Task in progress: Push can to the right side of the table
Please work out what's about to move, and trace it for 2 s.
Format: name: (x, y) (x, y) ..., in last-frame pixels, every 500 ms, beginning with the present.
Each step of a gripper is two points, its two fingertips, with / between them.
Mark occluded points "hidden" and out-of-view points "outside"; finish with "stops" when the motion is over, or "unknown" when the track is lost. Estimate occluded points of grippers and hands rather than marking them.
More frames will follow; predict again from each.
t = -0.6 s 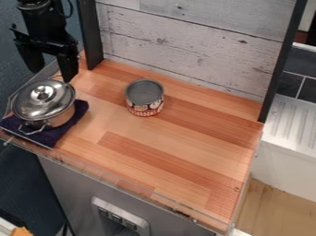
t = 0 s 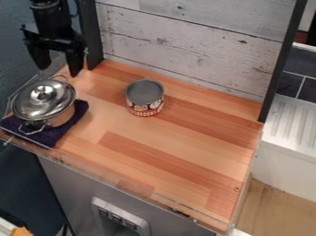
mushroom can: (145, 98) (145, 98) (156, 102) (185, 116) (204, 125)
black robot gripper: (44, 68)/(74, 77) (66, 74)/(91, 83) (99, 84)/(120, 96) (137, 99)/(158, 114) (155, 104)/(176, 121)

